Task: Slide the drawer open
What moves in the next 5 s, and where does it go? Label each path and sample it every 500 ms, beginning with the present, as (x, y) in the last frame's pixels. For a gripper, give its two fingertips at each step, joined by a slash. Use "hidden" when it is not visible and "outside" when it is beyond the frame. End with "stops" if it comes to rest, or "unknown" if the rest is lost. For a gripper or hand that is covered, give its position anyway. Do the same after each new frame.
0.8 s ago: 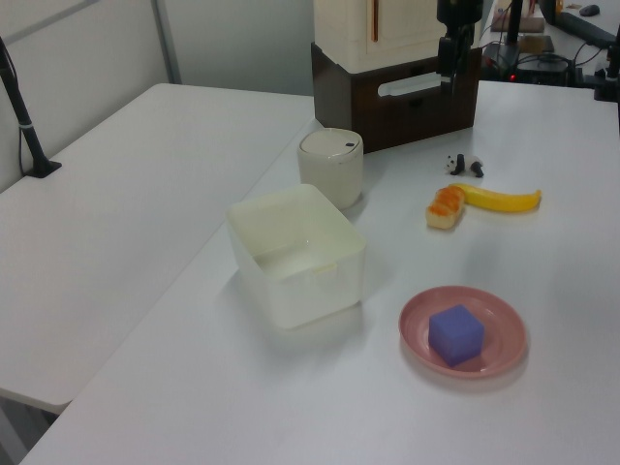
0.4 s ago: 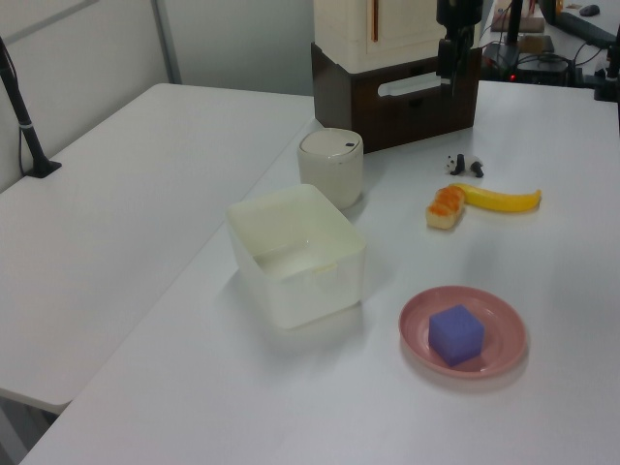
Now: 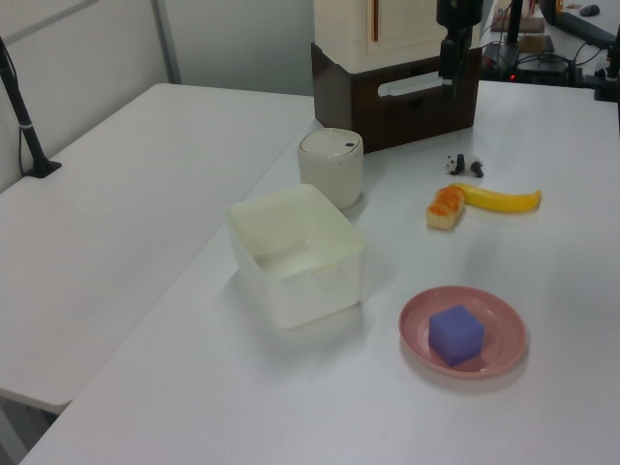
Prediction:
gripper: (459, 75)/(448, 95) (456, 73)/(457, 92) (451, 78)/(456, 98) (441, 80)/(451, 101) (430, 81)/(443, 104) (418, 78)/(435, 103) (415, 81)/(429, 104) (419, 88)/(424, 95) (419, 90)/(422, 93) (420, 90)/(422, 94) (428, 98)/(431, 102)

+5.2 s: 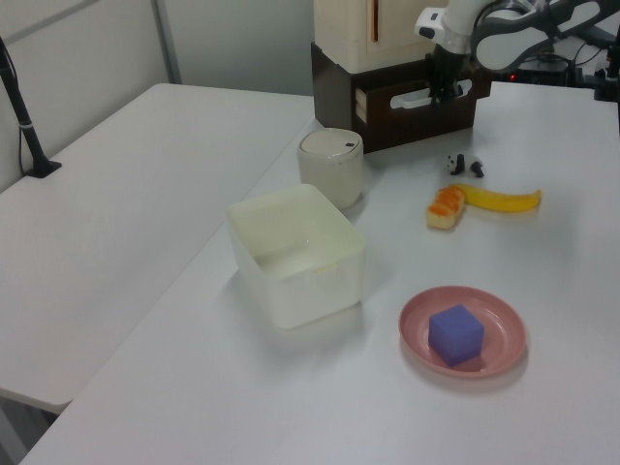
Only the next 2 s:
gripper: (432, 101)/(434, 105) (439, 107)/(441, 111) (430, 100)/(446, 123) (418, 117)/(426, 144) (444, 107)/(433, 127)

